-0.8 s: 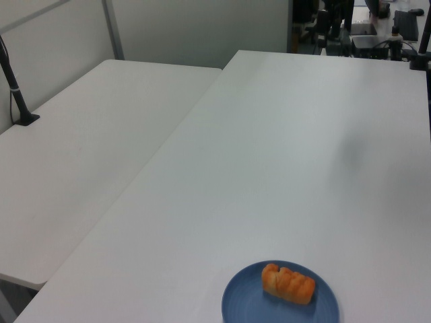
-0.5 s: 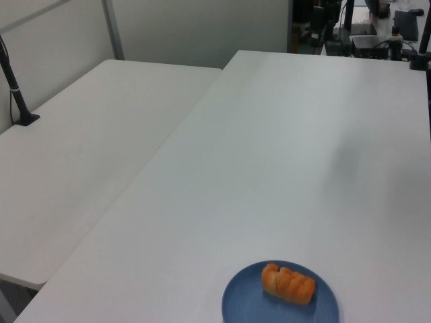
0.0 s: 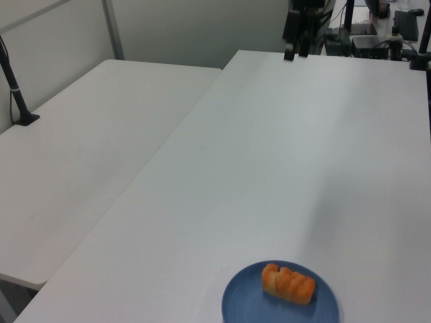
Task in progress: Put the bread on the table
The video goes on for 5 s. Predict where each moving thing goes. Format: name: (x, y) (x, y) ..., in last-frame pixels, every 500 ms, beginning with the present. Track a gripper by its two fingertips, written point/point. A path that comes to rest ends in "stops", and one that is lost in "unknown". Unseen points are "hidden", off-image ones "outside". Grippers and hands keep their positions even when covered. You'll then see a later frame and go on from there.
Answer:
golden bread roll: (288, 285) (288, 285) (288, 285) (288, 284) (283, 279) (280, 254) (285, 157) (297, 85) (289, 76) (253, 123) (249, 123)
gripper: (301, 59)/(288, 62) (295, 135)/(283, 150) (286, 223)/(274, 250) (289, 256)/(280, 285) (281, 271)/(279, 279) (274, 257)/(274, 259) (283, 143)/(282, 145) (300, 74)/(299, 75) (288, 72)/(287, 73) (260, 114)/(257, 119) (252, 117)/(247, 124)

